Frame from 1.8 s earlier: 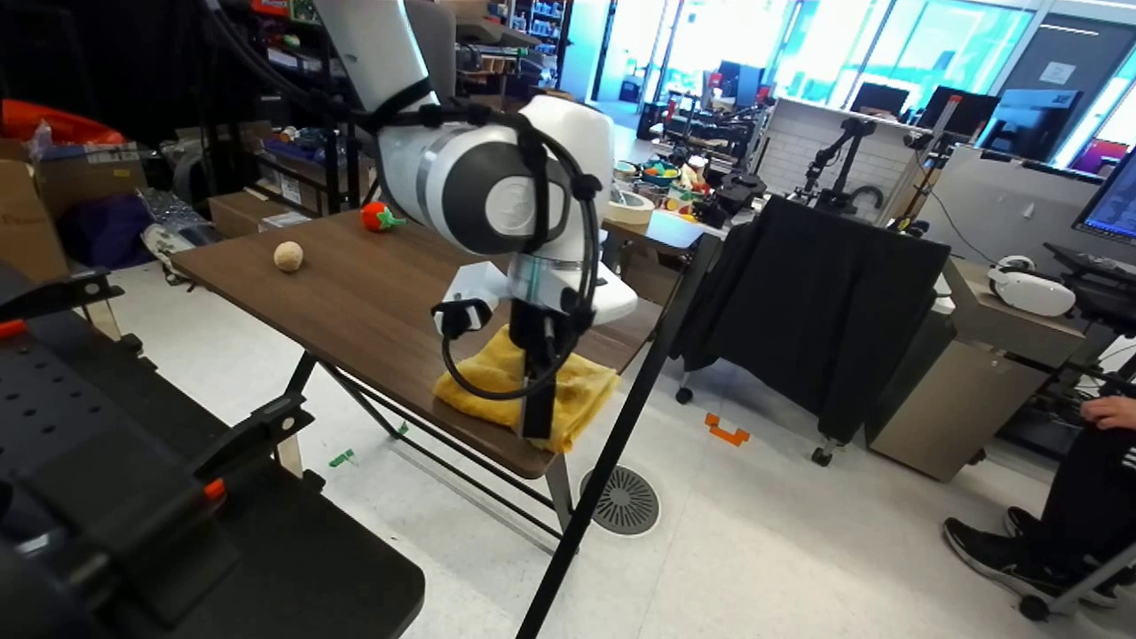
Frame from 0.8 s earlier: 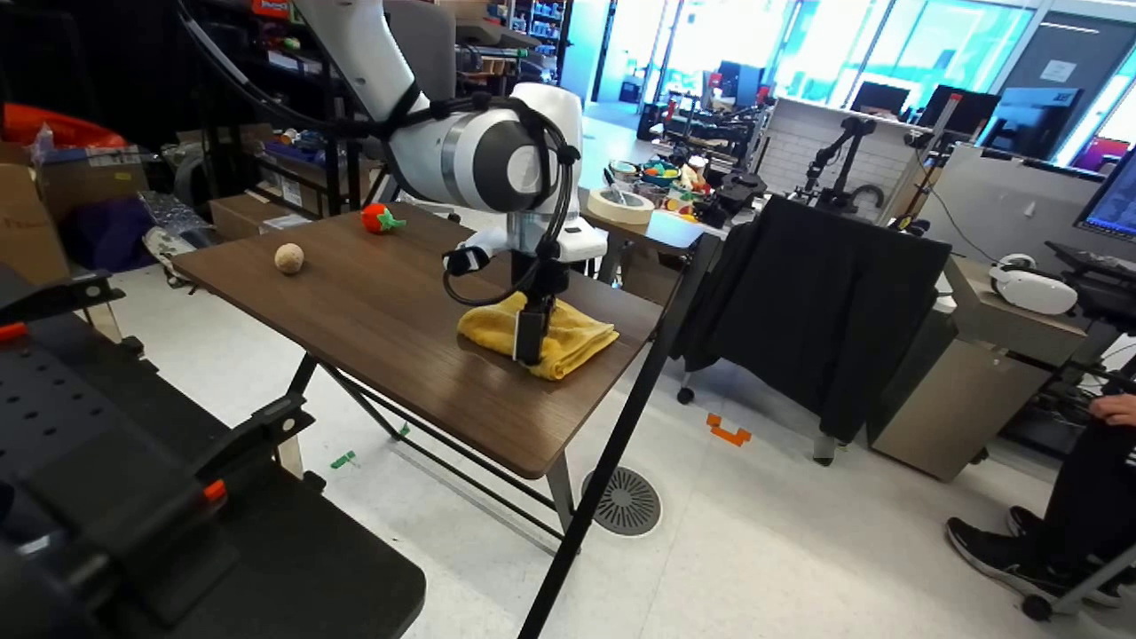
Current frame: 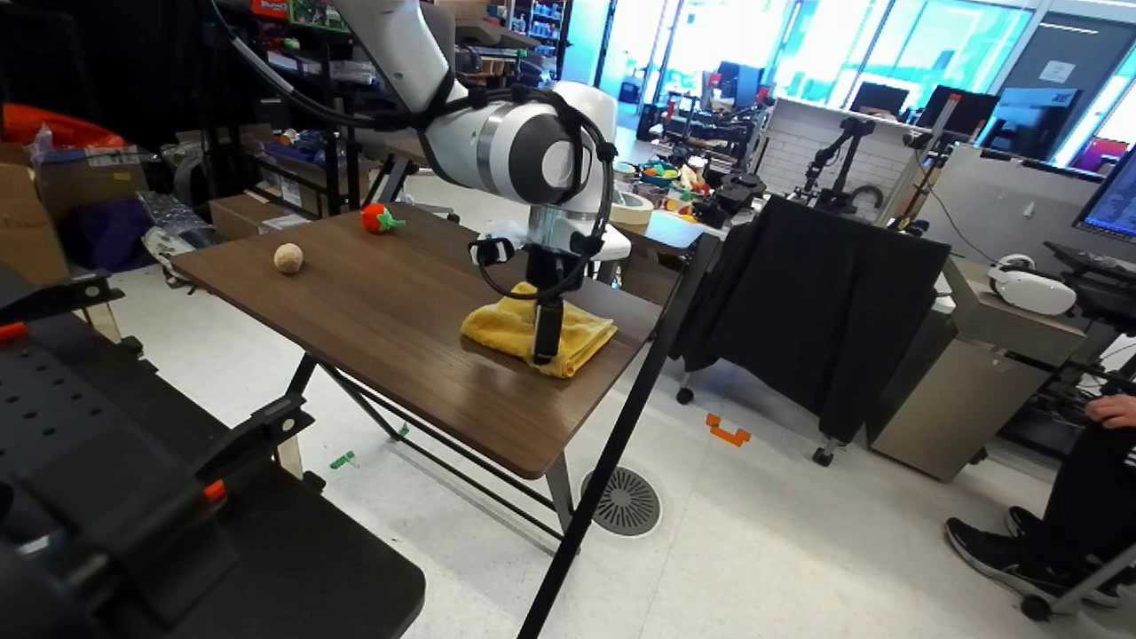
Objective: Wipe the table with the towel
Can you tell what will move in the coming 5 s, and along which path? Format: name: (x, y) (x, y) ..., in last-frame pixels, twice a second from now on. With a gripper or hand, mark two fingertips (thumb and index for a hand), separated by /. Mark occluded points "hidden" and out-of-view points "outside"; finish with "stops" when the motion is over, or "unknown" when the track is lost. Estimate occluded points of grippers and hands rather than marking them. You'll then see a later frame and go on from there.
yellow towel: (538, 330) (501, 327) (497, 327) (501, 324) (503, 303) (453, 273) (478, 292) (547, 339) (547, 339) (551, 339) (517, 313)
human hand: (1104, 424)/(1085, 412) (1102, 426)/(1083, 413) (1102, 426)/(1083, 414) (1102, 426)/(1083, 414) (1103, 428)/(1083, 415) (1104, 430)/(1083, 416) (1101, 429)/(1079, 416) (1082, 414)/(1063, 405) (1070, 396)/(1050, 389) stops
gripper: (540, 374)/(540, 347) (524, 363)/(503, 333) (515, 362)/(486, 332) (525, 365)/(506, 336) (522, 333)/(516, 308) (451, 304)/(445, 284) (491, 319)/(482, 303) (570, 365)/(555, 347) (546, 317)/(531, 300) (549, 353)/(535, 331) (515, 314)/(500, 287)

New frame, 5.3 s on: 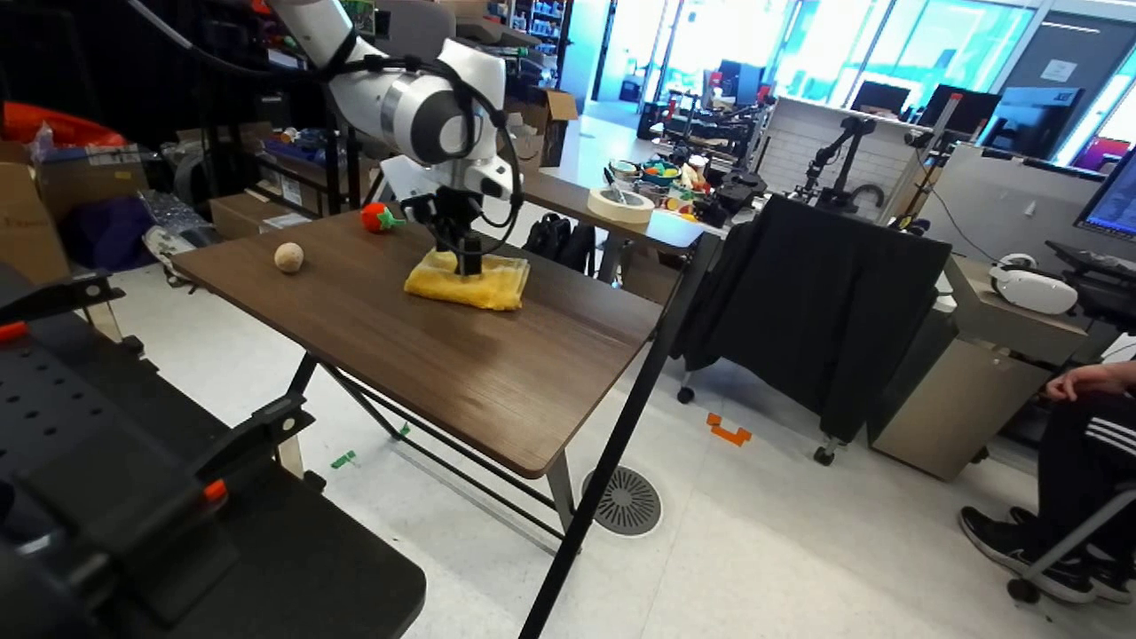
yellow towel: (469, 279) (365, 265) (382, 288) (406, 314) (434, 339) (484, 367) (519, 385) (457, 341) (396, 296) stops
gripper: (458, 285)/(440, 257) (351, 275)/(328, 243) (439, 303)/(418, 272) (505, 353)/(485, 321) (408, 351)/(379, 322) (469, 373)/(439, 346) (510, 384)/(482, 356) (422, 334)/(394, 309) (392, 286)/(359, 263) (405, 193)/(362, 172) (402, 196)/(359, 174)

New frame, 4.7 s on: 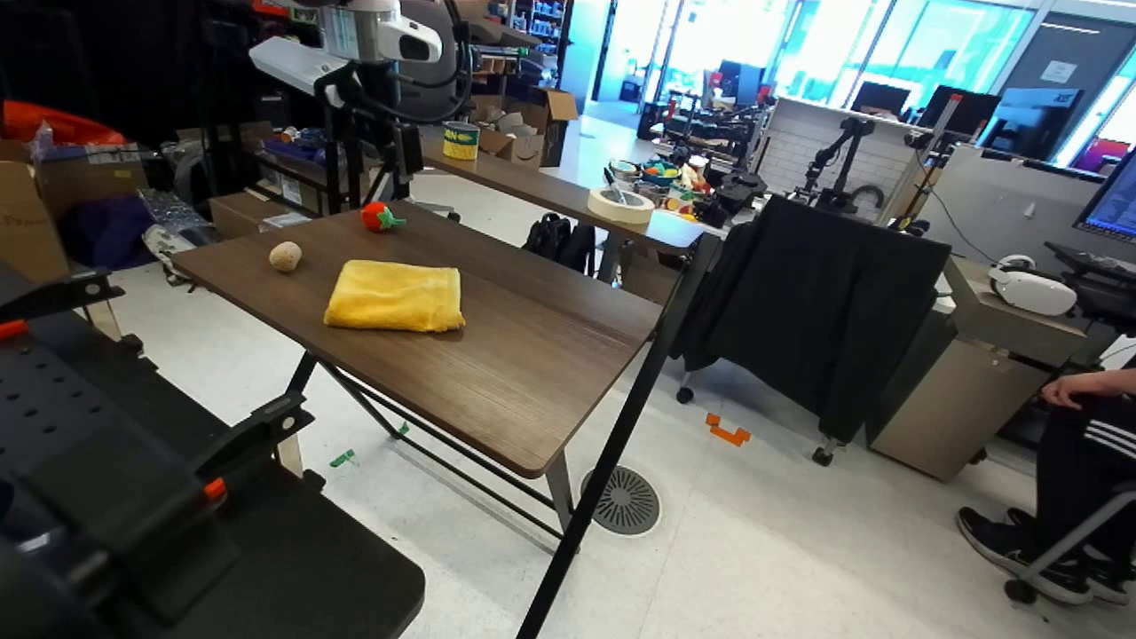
red toy tomato: (378, 218) (378, 218) (378, 218) (378, 218) (381, 213) (406, 209) (516, 225) (593, 287) (570, 324) (557, 318) (556, 323)
human hand: (1076, 406)/(1042, 396) (1069, 401)/(1044, 398) (1065, 397)/(1045, 399) (1065, 396)/(1045, 399) (1063, 395)/(1043, 397) (1057, 391)/(1037, 392) (1038, 379)/(1019, 381) (1040, 380)/(1021, 384) (1049, 380)/(1030, 383) (1050, 371)/(1031, 371) (1042, 367)/(1022, 367)
gripper: (402, 197)/(360, 176) (400, 189)/(358, 167) (389, 200)/(350, 177) (384, 212)/(347, 188) (385, 229)/(360, 213) (393, 209)/(389, 207) (519, 232)/(517, 232) (591, 293)/(590, 293) (563, 333)/(561, 331) (545, 285)/(528, 272) (437, 216)/(413, 195)

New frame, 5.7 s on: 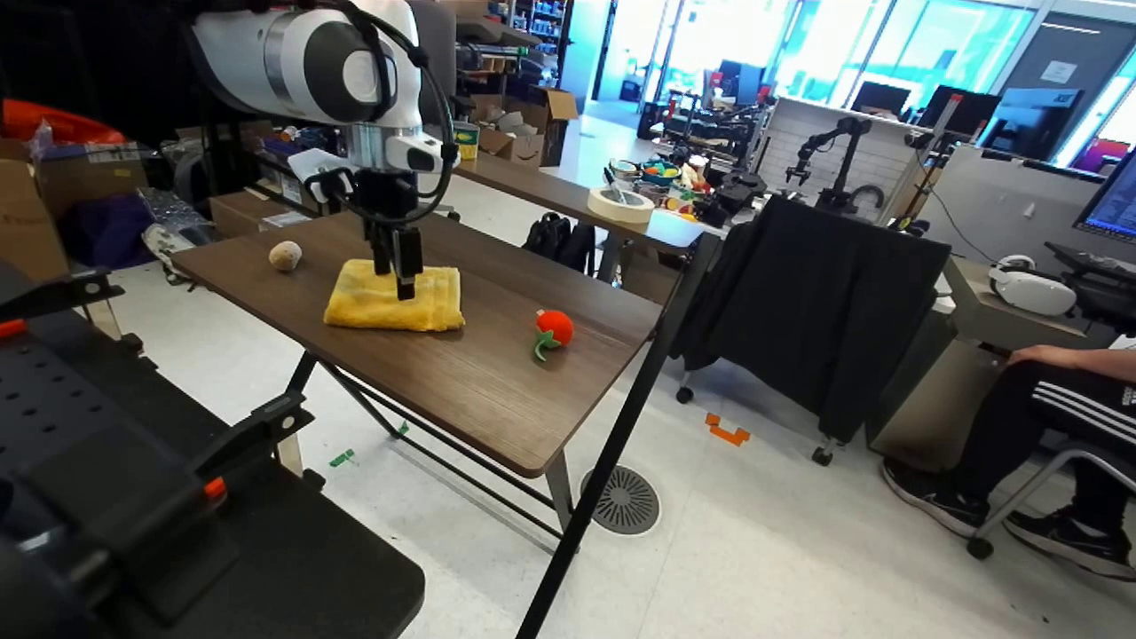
yellow towel: (396, 296) (396, 297) (403, 304) (400, 292) (398, 279) (401, 268) (413, 273) (414, 275) (420, 273) (407, 258) (423, 255)
human hand: (1029, 360)/(1008, 362) (1032, 384)/(1012, 378) (1038, 385)/(1021, 380) stops
gripper: (407, 298)/(385, 276) (409, 300)/(386, 278) (420, 341)/(404, 320) (414, 323)/(411, 309) (402, 303)/(404, 293) (406, 291)/(400, 279) (443, 284)/(413, 272) (450, 285)/(410, 272) (452, 297)/(415, 283) (440, 279)/(409, 261) (426, 280)/(401, 261)

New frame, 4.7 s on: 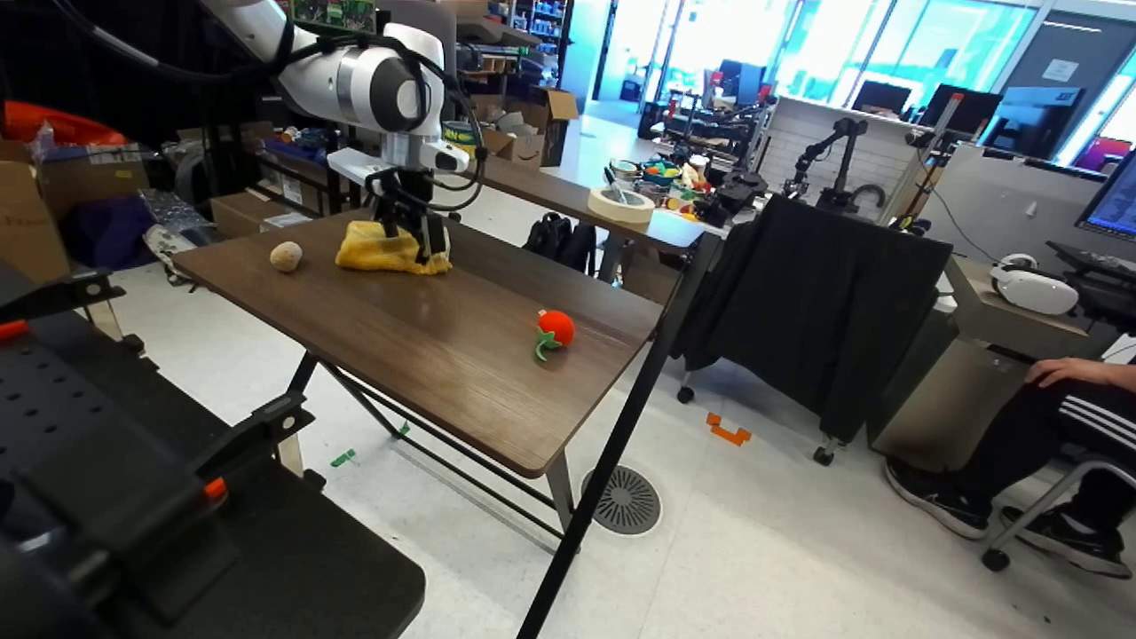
yellow towel: (394, 247) (449, 262) (479, 275) (415, 253) (427, 259) (452, 268) (418, 254) (427, 258) (481, 284) (455, 289) (429, 294)
gripper: (422, 273)/(393, 255) (466, 293)/(445, 273) (509, 315)/(492, 293) (420, 278)/(401, 259) (437, 284)/(423, 267) (496, 309)/(484, 288) (419, 276)/(404, 257) (446, 285)/(432, 266) (497, 307)/(485, 285) (421, 277)/(406, 260) (431, 311)/(414, 302)

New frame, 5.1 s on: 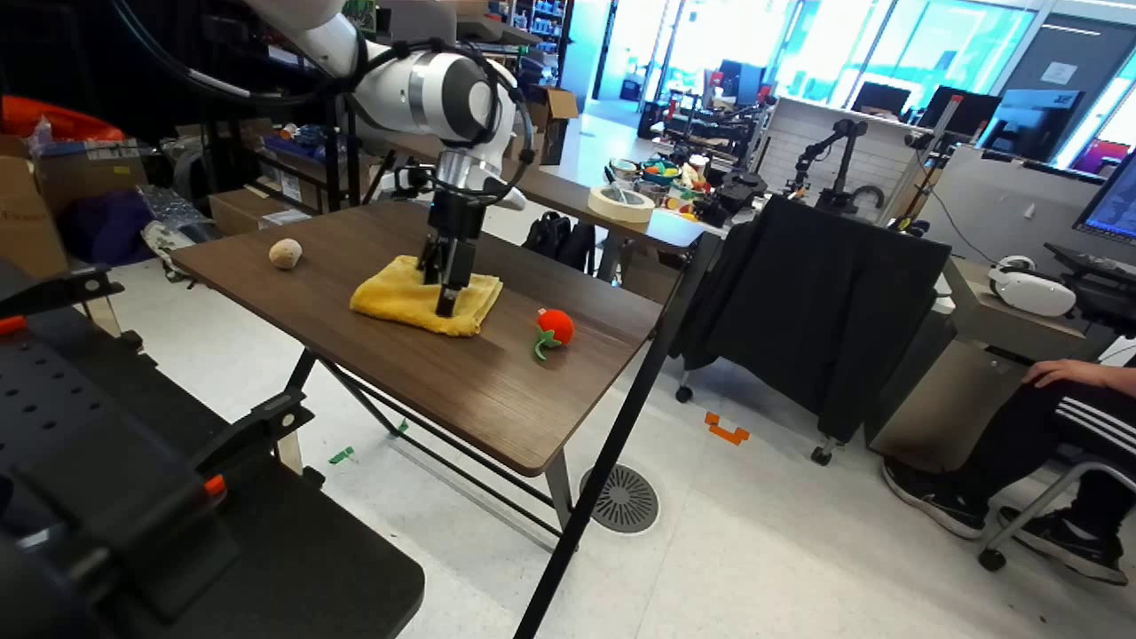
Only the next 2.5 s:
yellow towel: (426, 295) (407, 291) (389, 287) (387, 281) (421, 274) (438, 270)
gripper: (443, 317)/(426, 308) (473, 331)/(453, 322) (393, 296)/(361, 291) (427, 310)/(393, 307) (480, 317)/(447, 310) (453, 231)/(420, 218)

